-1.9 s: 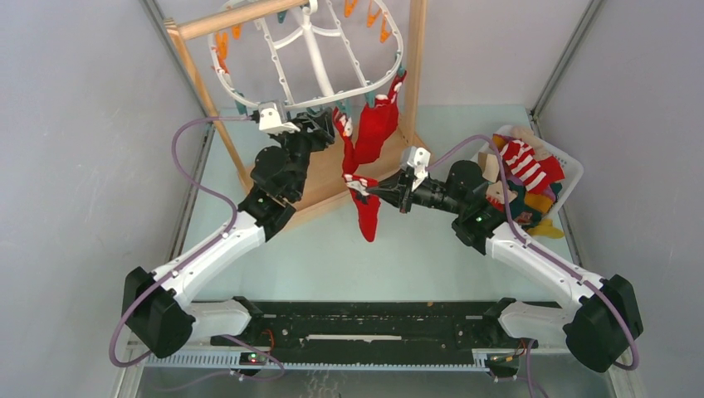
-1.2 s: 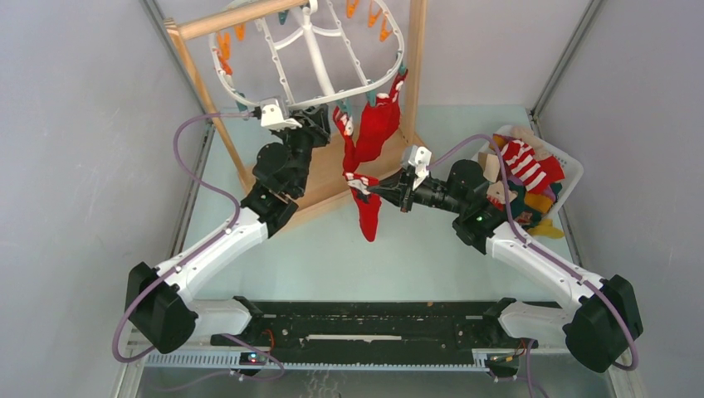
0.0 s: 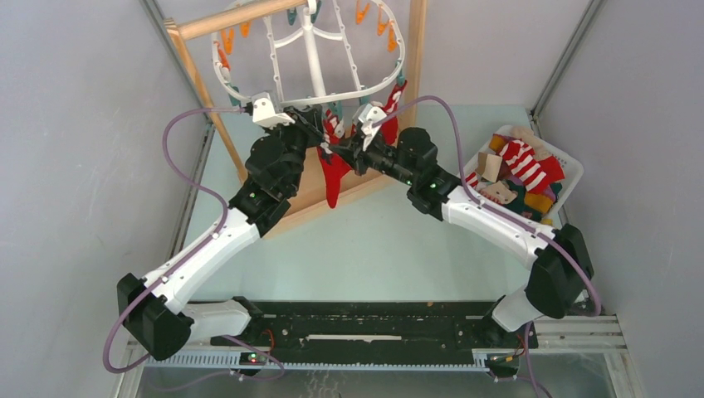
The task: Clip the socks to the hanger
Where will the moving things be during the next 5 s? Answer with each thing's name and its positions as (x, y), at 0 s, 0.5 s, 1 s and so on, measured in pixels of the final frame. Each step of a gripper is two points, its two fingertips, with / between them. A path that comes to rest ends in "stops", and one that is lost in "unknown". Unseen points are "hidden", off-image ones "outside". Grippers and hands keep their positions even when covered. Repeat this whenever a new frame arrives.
red sock with white trim: (333, 171) (337, 163) (337, 161) (336, 161) (333, 162) (335, 160) (337, 158) (351, 151) (377, 142) (390, 115) (375, 107)
white round clip hanger: (309, 43) (309, 43) (309, 43) (309, 43) (309, 43) (309, 44) (309, 45) (310, 46) (307, 53) (304, 60) (300, 60)
red sock with white trim: (338, 139) (343, 139) (344, 139) (345, 139) (345, 141) (347, 140) (348, 139) (357, 133) (381, 123) (377, 99) (357, 110)
red sock with white trim: (381, 121) (383, 120) (383, 121) (382, 121) (382, 121) (383, 120) (384, 118) (391, 111) (394, 88) (377, 63) (362, 61)
robot's left gripper: (313, 107)/(319, 105) (313, 107)/(318, 106) (313, 109)/(319, 107) (313, 110)/(318, 108) (312, 110)/(318, 108) (310, 113)/(320, 108) (300, 120)/(325, 110) (297, 143)/(323, 147) (294, 171)/(321, 189) (294, 174)/(319, 193) (295, 170)/(321, 187)
robot's right gripper: (331, 145)/(331, 145) (335, 139)/(335, 139) (336, 137)/(336, 137) (333, 135)/(333, 135) (326, 137)/(326, 137) (326, 135)/(326, 135) (327, 135)/(327, 135) (345, 128)/(345, 128) (379, 119)/(379, 119) (402, 89)/(402, 89) (403, 84)/(409, 79)

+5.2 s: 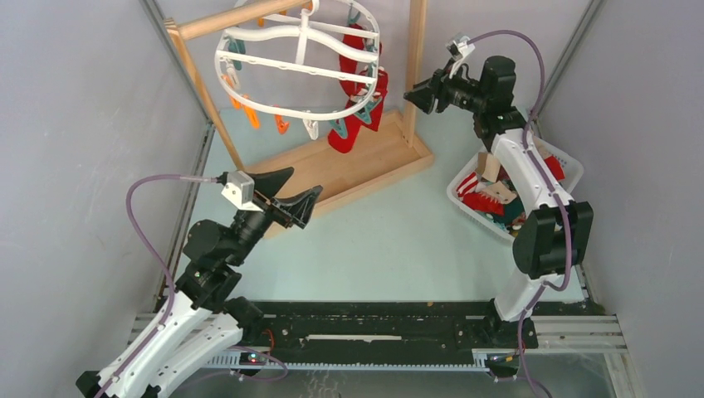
red sock with white trim: (368, 103) (381, 122) (369, 130) (352, 136) (346, 143) stops
red and white striped sock: (528, 166) (528, 166) (528, 166) (528, 166) (528, 166) (533, 162) (532, 146) (484, 156) (406, 204) (395, 217) (391, 225)
red sock with white trim: (349, 114) (371, 104) (372, 111) (369, 122) (365, 129) stops
red sock with white trim: (355, 60) (371, 65) (378, 77) (383, 90) (384, 100) stops
robot's left gripper: (296, 168)/(322, 184) (303, 167)/(329, 182) (301, 176)/(329, 190) (294, 173)/(322, 183) (301, 170)/(329, 180) (302, 171)/(328, 181) (305, 170)/(326, 184) (328, 192)/(347, 225) (355, 205)/(369, 242) (374, 201)/(384, 226) (384, 222)/(384, 222)
robot's right gripper: (406, 95)/(415, 87) (430, 144)/(446, 122) (508, 171)/(535, 162) (526, 166)/(548, 163) (521, 164)/(543, 158) (533, 162)/(533, 162) (554, 123)/(554, 123) (447, 174)/(447, 174) (407, 198)/(407, 198) (402, 203)/(402, 203) (401, 196)/(401, 196)

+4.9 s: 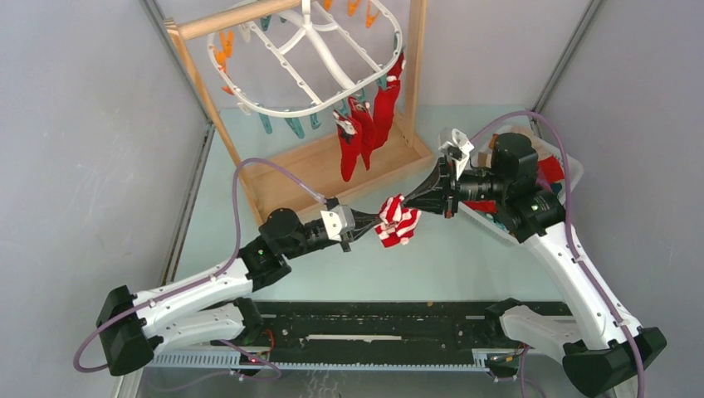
red and white striped sock: (397, 221) (367, 245) (358, 240) (357, 232) (355, 228) (354, 224) (352, 226) (353, 233) (371, 236) (365, 237) (357, 233)
robot's left gripper: (385, 218)/(385, 218) (362, 236)/(362, 236) (351, 226)/(351, 226) (347, 214)/(347, 214) (344, 209)/(344, 209) (343, 208)/(343, 208) (343, 211)/(343, 211) (345, 222)/(342, 212) (323, 214)/(337, 235) (352, 207)/(362, 239) (369, 231)/(369, 231)
robot's right gripper: (401, 202)/(401, 202) (388, 191)/(397, 175) (399, 244)/(388, 208) (370, 254)/(367, 222) (364, 245)/(365, 217) (365, 244)/(365, 227) (365, 236)/(365, 236) (373, 224)/(373, 224) stops

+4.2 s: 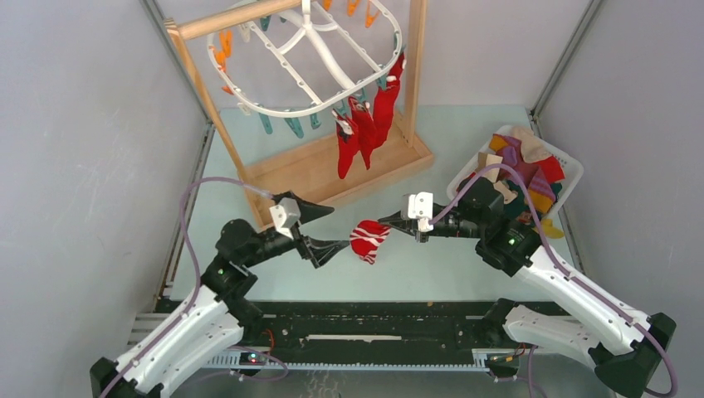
red and white striped sock: (368, 240) (361, 235) (354, 230) (348, 225) (348, 220) (351, 219) (354, 223) (360, 216) (366, 208) stops
robot's left gripper: (335, 210)/(349, 239) (362, 214)/(368, 243) (362, 226)/(362, 226) (344, 218)/(344, 218) (338, 209)/(338, 209) (344, 212)/(344, 212) (344, 211)/(344, 211) (300, 175)/(326, 199) (313, 148)/(334, 173) (309, 134)/(333, 159) (306, 122)/(331, 143)
robot's right gripper: (378, 221)/(378, 221) (377, 223)/(377, 223) (376, 233)/(376, 200) (388, 235)/(386, 193) (380, 240)/(382, 199) (355, 225)/(358, 193) (349, 208)/(349, 208) (356, 198)/(356, 198) (360, 189)/(360, 189) stops

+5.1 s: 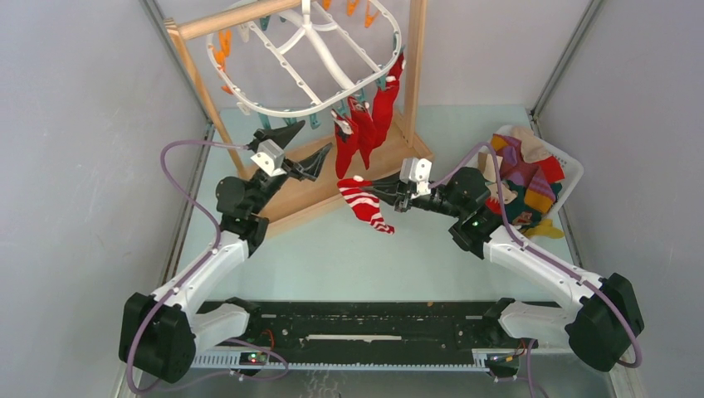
red and white striped sock: (364, 202) (359, 203) (354, 203) (349, 204) (344, 204) (342, 206) (333, 214) (326, 216) (324, 211) (322, 206) (322, 202)
robot's left gripper: (306, 121)/(330, 141) (300, 144)/(325, 168) (317, 183)/(333, 213) (322, 186)/(333, 203) (325, 189)/(330, 200) (325, 194)/(326, 195) (320, 199)/(320, 199) (323, 201)/(323, 201) (320, 194)/(320, 194) (318, 190)/(318, 190) (317, 185)/(317, 185)
robot's right gripper: (361, 183)/(361, 183) (361, 183)/(361, 183) (348, 188)/(348, 188) (339, 192)/(339, 192) (337, 188)/(337, 188) (336, 188)/(336, 188) (342, 191)/(343, 170) (330, 147)/(334, 125) (322, 131)/(326, 113) (316, 131)/(322, 111) (309, 132)/(317, 110)

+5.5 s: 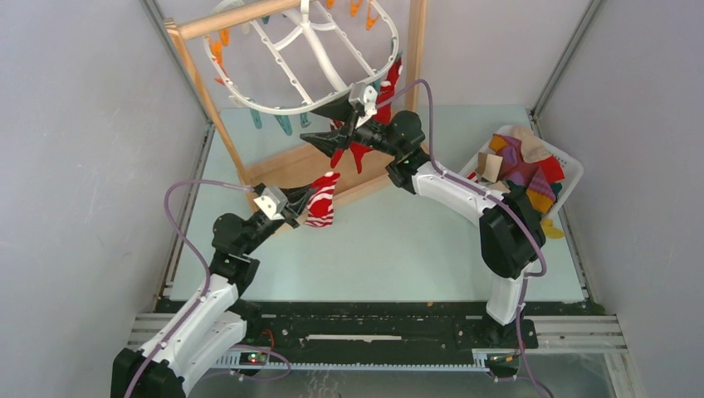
white round clip hanger: (300, 51) (299, 50) (303, 50) (304, 50) (306, 49) (304, 49) (303, 49) (303, 48) (305, 47) (309, 46) (316, 43)
robot's right gripper: (302, 133)/(311, 108) (293, 132)/(305, 106) (298, 132)/(310, 112) (296, 136)/(308, 110) (295, 133)/(306, 109) (294, 135)/(305, 111) (291, 133)/(303, 110) (291, 129)/(301, 109) (290, 126)/(298, 109) (291, 117)/(295, 109) (293, 113)/(293, 113)

